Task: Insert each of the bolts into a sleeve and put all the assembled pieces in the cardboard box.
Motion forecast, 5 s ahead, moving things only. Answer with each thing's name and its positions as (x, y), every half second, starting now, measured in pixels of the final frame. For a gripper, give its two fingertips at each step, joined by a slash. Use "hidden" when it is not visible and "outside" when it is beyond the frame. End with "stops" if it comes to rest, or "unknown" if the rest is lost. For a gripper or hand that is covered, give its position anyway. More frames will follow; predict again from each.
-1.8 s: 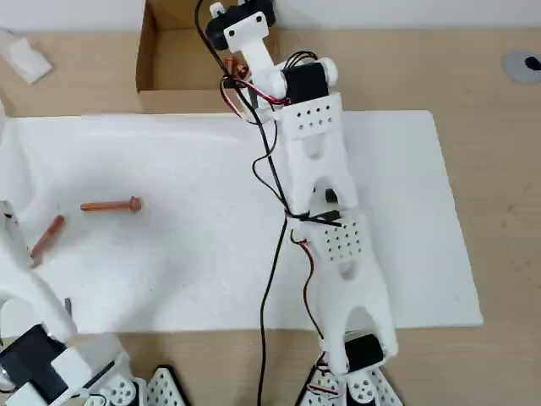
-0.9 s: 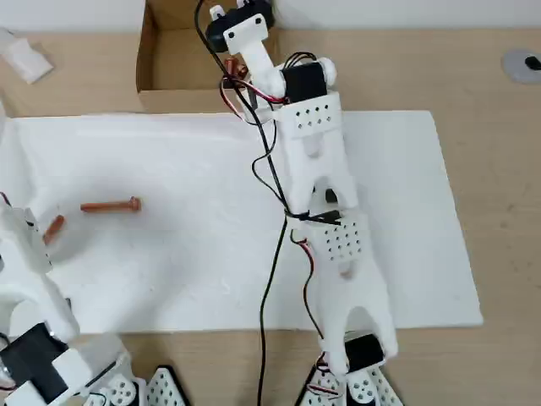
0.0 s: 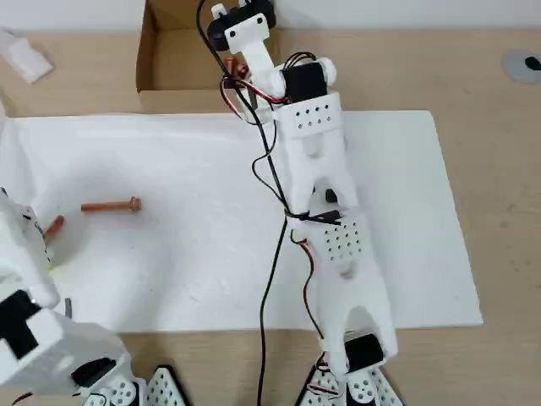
copper bolt: (46, 241) (49, 244) (40, 230) (48, 210) (73, 194) (94, 182) (94, 189) stops
left gripper: (41, 233)/(51, 268) (40, 240)/(45, 257) (33, 223)/(32, 232) (42, 202)/(43, 206) (67, 187)/(74, 189) (86, 177)/(100, 176) (87, 183)/(101, 181) stops
right gripper: (239, 90)/(259, 78) (239, 90)/(259, 78) (244, 86)/(265, 74) (261, 106)/(283, 92) (284, 144)/(305, 127) (302, 178)/(322, 158) (299, 190)/(316, 169) (298, 198)/(312, 177) (299, 200)/(309, 180) (301, 199)/(306, 181) (302, 197)/(302, 181)

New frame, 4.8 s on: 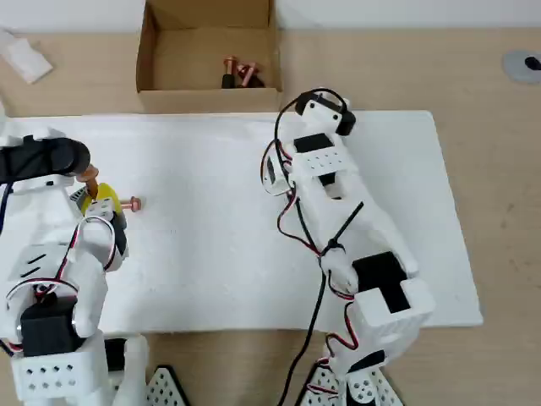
copper bolt: (95, 193) (95, 193) (94, 190) (88, 171) (122, 150) (149, 129) (194, 135) (211, 142) (210, 144) (207, 148) (210, 149)
black sleeve: (301, 192) (299, 187) hidden (256, 102) (264, 136) (251, 171) (234, 184) stops
left gripper: (88, 186)/(101, 184) (88, 186)/(101, 184) (86, 183)/(100, 181) (80, 164)/(93, 159) (111, 142)/(125, 136) (134, 122)/(148, 115) (179, 125)/(195, 121) (196, 129)/(213, 126) (194, 130)/(211, 128) (193, 134)/(209, 132) (198, 138)/(213, 136)
right gripper: (303, 199)/(303, 182) (302, 195)/(301, 179) (295, 153)/(299, 139) (259, 121)/(272, 115) (259, 145)/(273, 139) (245, 179)/(260, 171) (227, 191)/(243, 181) stops

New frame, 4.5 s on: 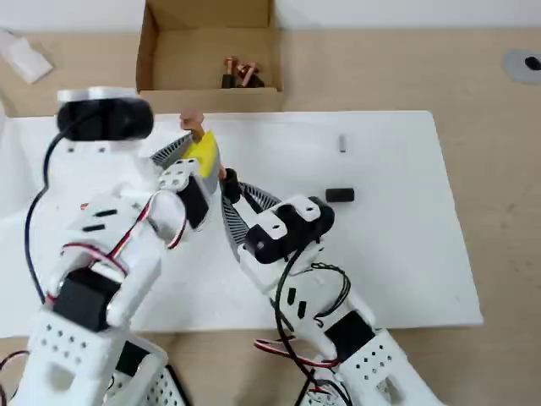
copper bolt: (207, 148) (210, 149) (214, 150) (208, 145) (210, 136) (213, 134) (215, 139) (219, 144) (224, 156) (232, 171) (245, 166)
black sleeve: (231, 185) (231, 185) (232, 185) (232, 185) (231, 185) (231, 186) (232, 187) (232, 187) (234, 191) (237, 193) (245, 171)
left gripper: (193, 134)/(209, 132) (198, 138)/(213, 136) (204, 141)/(218, 140) (200, 134)/(214, 133) (200, 124)/(216, 123) (203, 123)/(218, 120) (206, 127)/(221, 125) (209, 132)/(224, 130) (214, 146)/(230, 146) (209, 158)/(230, 157) (154, 139)/(185, 134)
right gripper: (223, 193)/(239, 183) (224, 193)/(240, 183) (224, 193)/(240, 183) (223, 193)/(240, 183) (223, 193)/(239, 183) (224, 193)/(240, 183) (224, 194)/(240, 184) (225, 195)/(241, 184) (227, 198)/(243, 186) (231, 199)/(247, 188) (238, 178)/(254, 168)

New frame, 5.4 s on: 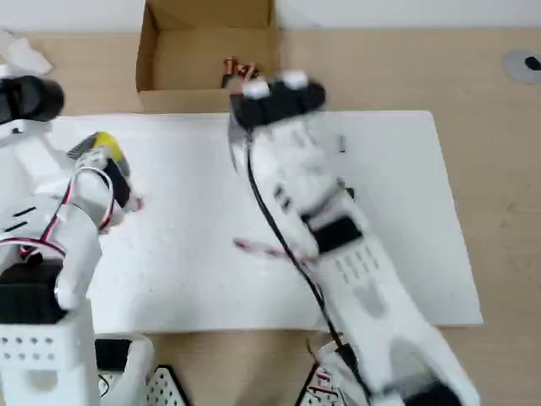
copper bolt: (239, 95) hidden hidden (226, 69) (203, 75) (186, 74) (200, 74) (216, 75) stops
black sleeve: (240, 101) (234, 60) (231, 47) hidden (201, 79) (184, 77) (199, 78) (215, 79) stops
left gripper: (96, 135)/(106, 134) (91, 143)/(101, 142) (91, 150)/(102, 149) (91, 153)/(103, 152) (92, 157)/(105, 158) (97, 176)/(112, 186) (109, 186)/(115, 207) (116, 191)/(118, 212) (121, 193)/(125, 210) (125, 195)/(128, 208) (118, 174)/(125, 183)
right gripper: (233, 111)/(249, 104) (228, 68)/(242, 63) (225, 55)/(239, 50) (227, 74)/(246, 67) (229, 74)/(267, 60) (250, 82)/(277, 69) (300, 86)/(327, 73) (320, 88)/(347, 74) stops

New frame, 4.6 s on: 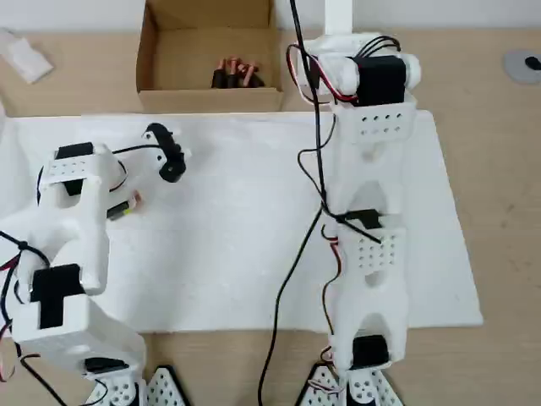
copper bolt: (112, 203) hidden hidden hidden (98, 170) (99, 174) (100, 177) (100, 177) (100, 176) (99, 173) (101, 169)
left gripper: (125, 195)/(128, 207) (116, 168)/(124, 177) (107, 148)/(119, 153) (99, 155)/(111, 156) (91, 162)/(104, 159) (92, 166)/(106, 163) (93, 168)/(107, 166) (94, 168)/(107, 166) (93, 168)/(107, 166) (91, 164)/(105, 162) (94, 161)/(108, 158)
right gripper: (320, 88)/(347, 74) (324, 88)/(350, 75) (327, 98)/(354, 84) (331, 143)/(356, 126) (335, 188)/(358, 167) (337, 197)/(355, 176) (338, 203)/(351, 183) (339, 203)/(347, 185) (334, 198)/(339, 182) (307, 174)/(316, 162) (281, 160)/(294, 151)

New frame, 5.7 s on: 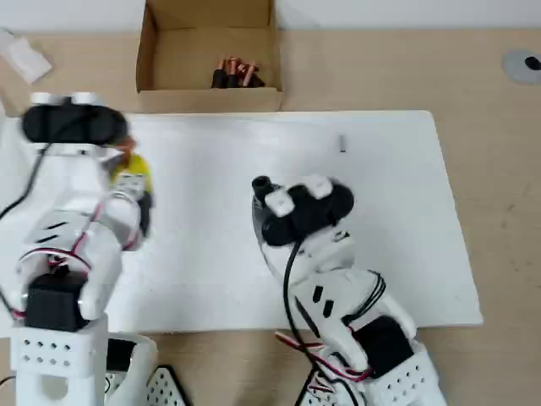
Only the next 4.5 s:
copper bolt: (131, 165) (178, 138) (178, 129) (173, 140) (168, 168) (180, 185) (183, 177) (188, 178) (192, 181) (196, 185)
black sleeve: (263, 189) (245, 206) (220, 204) (196, 228) (195, 228) (206, 218) (209, 216) stops
left gripper: (122, 156)/(136, 154) (167, 124)/(183, 123) (165, 112)/(182, 109) (156, 127)/(174, 122) (152, 155)/(169, 151) (165, 170)/(182, 167) (167, 163)/(185, 160) (172, 164)/(190, 161) (178, 167)/(195, 165) (182, 170)/(199, 169)
right gripper: (255, 199)/(271, 190) (238, 212)/(254, 199) (211, 211)/(228, 195) (187, 236)/(205, 217) (187, 237)/(205, 217) (198, 227)/(215, 207) (200, 224)/(217, 205) stops

